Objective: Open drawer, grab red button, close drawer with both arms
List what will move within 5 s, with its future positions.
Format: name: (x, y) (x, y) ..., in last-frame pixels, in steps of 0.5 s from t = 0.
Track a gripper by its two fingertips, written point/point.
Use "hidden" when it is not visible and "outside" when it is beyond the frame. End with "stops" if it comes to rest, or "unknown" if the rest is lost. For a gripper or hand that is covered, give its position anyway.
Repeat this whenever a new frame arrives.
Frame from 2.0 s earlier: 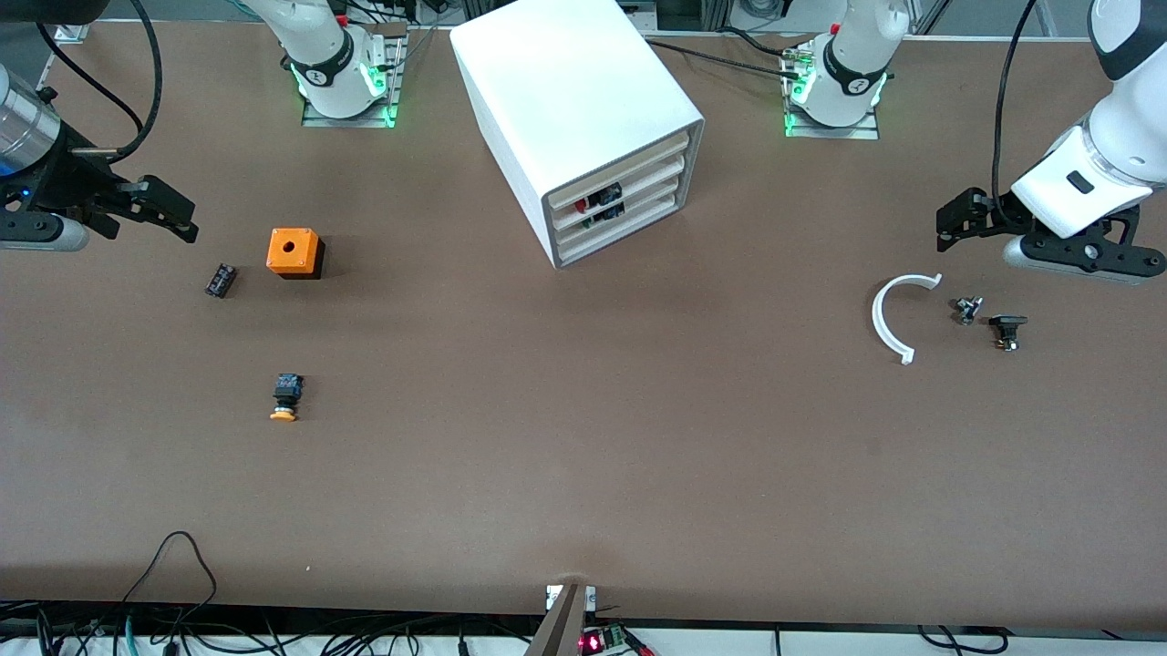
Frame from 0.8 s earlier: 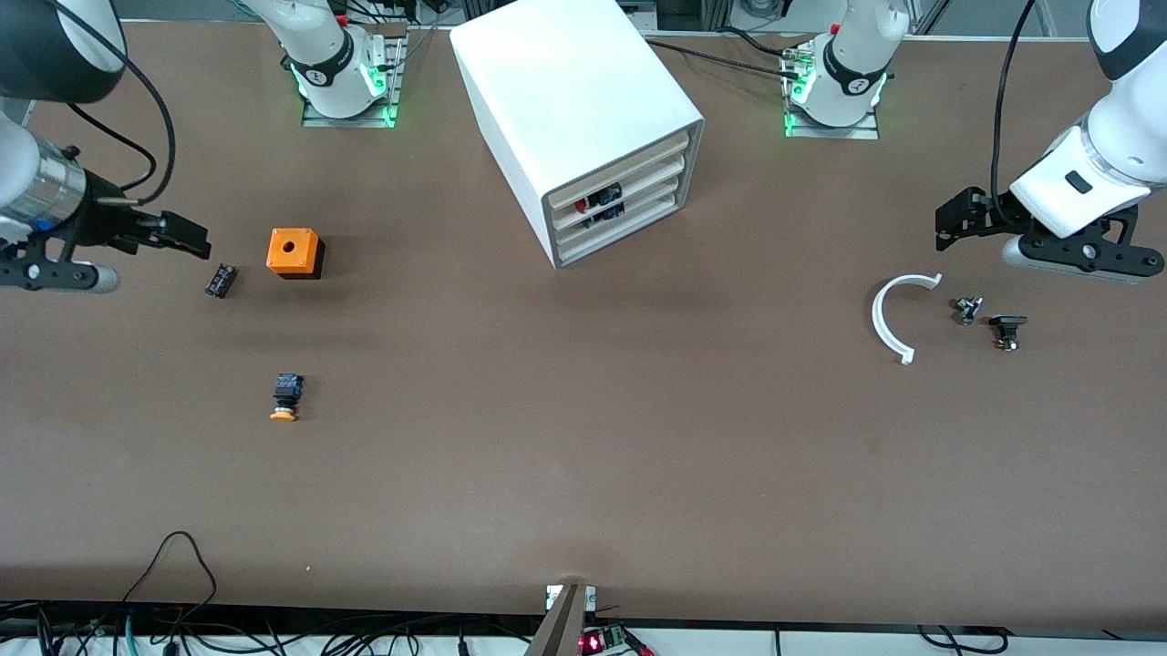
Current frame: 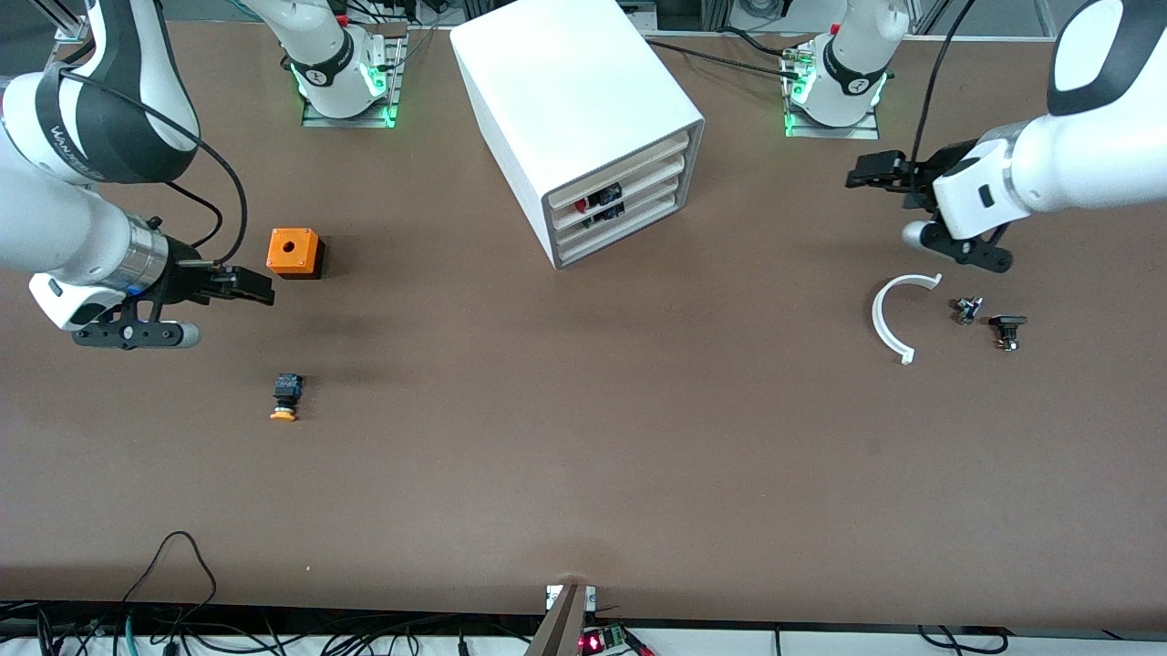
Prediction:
red push button: (598, 199) (598, 199) (598, 199) (598, 199) (598, 199) (598, 199) (599, 199) (615, 220) (640, 255) (666, 291) (666, 295)
white drawer: (585, 138) (585, 138) (585, 138) (585, 138) (585, 138) (585, 138) (586, 140) (601, 161) (624, 196) (648, 231) (649, 233)
robot's left gripper: (848, 181)/(901, 201) (778, 202)/(808, 231) (745, 212)/(758, 244) (675, 201)/(682, 226) (657, 193)/(662, 212) (646, 176)/(649, 190) (643, 174)/(643, 178) (661, 196)/(661, 200) (698, 245)/(698, 248) (715, 261)/(716, 270) (728, 253)/(729, 281)
robot's right gripper: (208, 298)/(268, 299) (259, 303)/(318, 307) (303, 309)/(362, 319) (353, 309)/(409, 328) (381, 303)/(433, 330) (411, 298)/(456, 335) (444, 298)/(482, 342) (474, 293)/(507, 341) (518, 287)/(545, 339) (595, 263)/(618, 313) (638, 256)/(660, 302)

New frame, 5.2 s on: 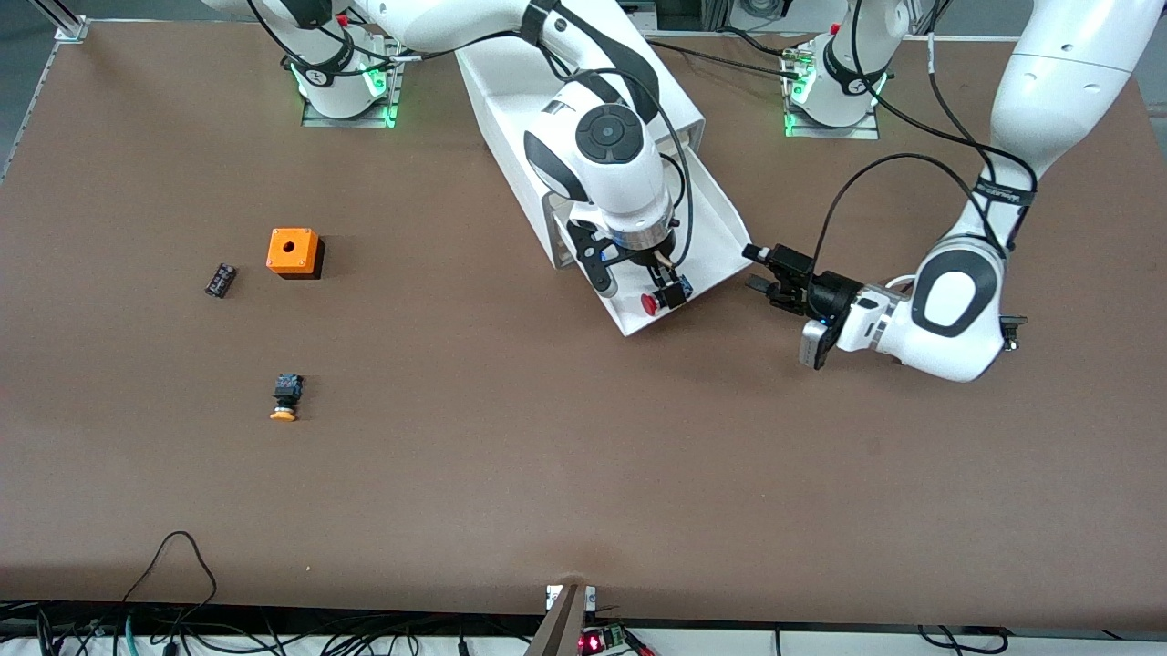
red push button: (666, 295) (665, 295) (662, 294) (645, 305) (591, 328) (482, 357) (366, 383) (310, 400) (320, 406) (328, 401) (331, 401)
white drawer: (649, 233) (649, 233) (649, 233) (649, 233) (649, 233) (649, 233) (649, 233) (649, 233) (645, 227) (623, 197) (598, 160)
robot's left gripper: (742, 251)/(744, 278) (780, 244)/(788, 272) (811, 234)/(818, 264) (822, 230)/(829, 261) (841, 252)/(867, 281) (782, 285)/(835, 301) (740, 335)/(792, 327) (693, 344)/(740, 328) (662, 324)/(705, 302) (636, 283)/(681, 263) (610, 244)/(654, 223)
robot's right gripper: (650, 256)/(672, 300) (660, 262)/(680, 304) (670, 276)/(681, 296) (659, 291)/(667, 312) (606, 308)/(616, 330) (482, 332)/(501, 350) (357, 360)/(381, 367) (302, 383)/(324, 386) (312, 393)/(333, 394) (320, 387)/(340, 388) (317, 388)/(344, 389)

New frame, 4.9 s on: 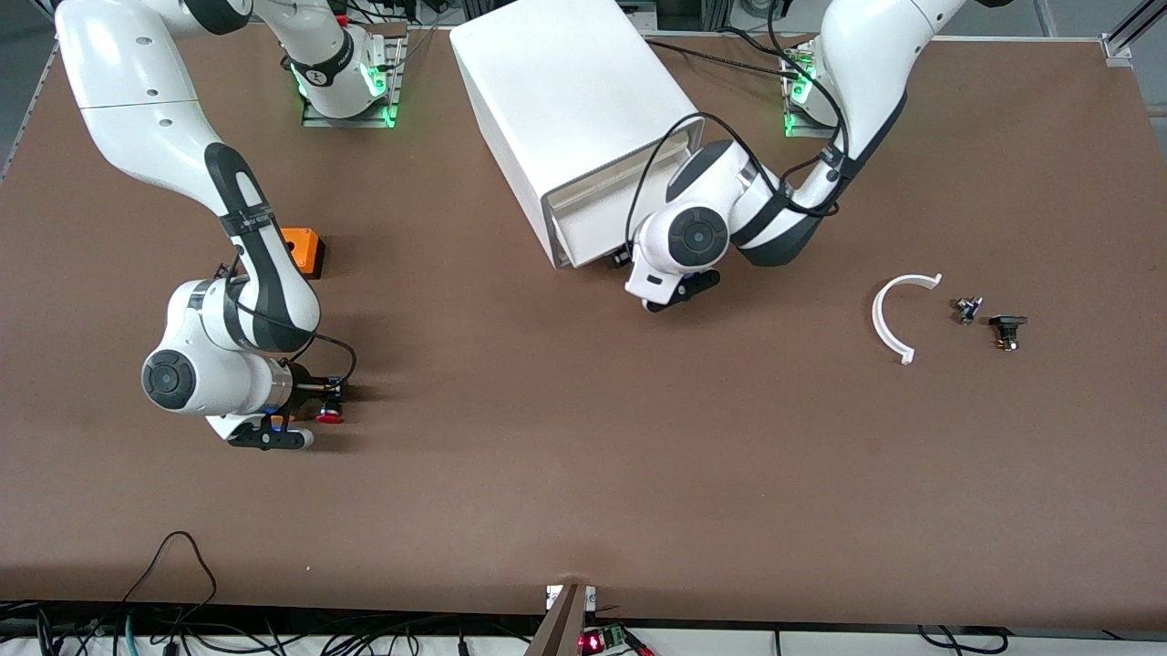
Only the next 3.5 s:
white drawer: (602, 166) (589, 144) stops
robot's left gripper: (616, 252)/(660, 232) (601, 230)/(646, 211) (601, 223)/(646, 204) (660, 256)/(714, 237) (775, 316)/(835, 312) (871, 298)/(941, 304) (960, 271)/(1035, 276) (956, 251)/(1032, 256)
robot's right gripper: (321, 388)/(342, 389) (287, 394)/(334, 396) (233, 374)/(287, 376) (187, 311)/(248, 313) (129, 261)/(199, 266) (110, 247)/(184, 254) stops

